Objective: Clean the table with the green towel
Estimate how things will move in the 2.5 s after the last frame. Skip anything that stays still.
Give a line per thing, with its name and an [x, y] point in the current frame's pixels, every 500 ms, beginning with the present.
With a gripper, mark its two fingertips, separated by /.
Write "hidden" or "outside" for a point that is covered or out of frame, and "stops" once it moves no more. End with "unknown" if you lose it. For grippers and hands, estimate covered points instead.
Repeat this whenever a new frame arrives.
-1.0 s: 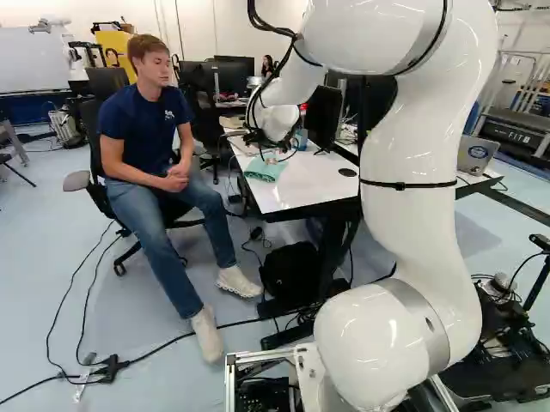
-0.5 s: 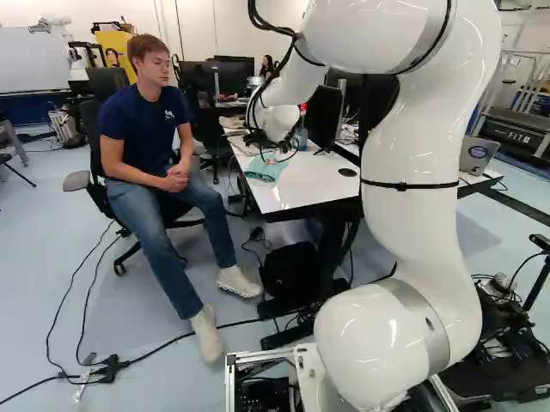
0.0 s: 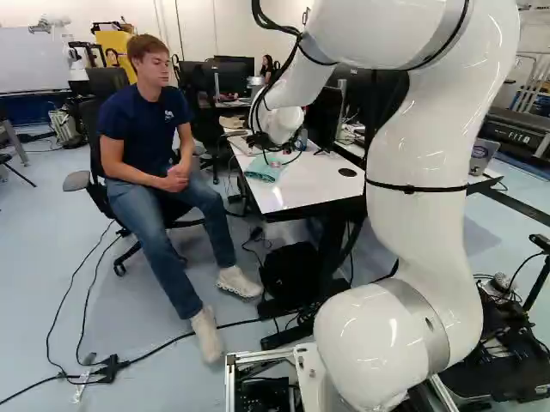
robot's right gripper: [252, 147]/[281, 153] [258, 150]/[288, 155] [266, 156]/[297, 159] [274, 166]/[308, 167] [280, 176]/[315, 176] [282, 184]/[319, 183]

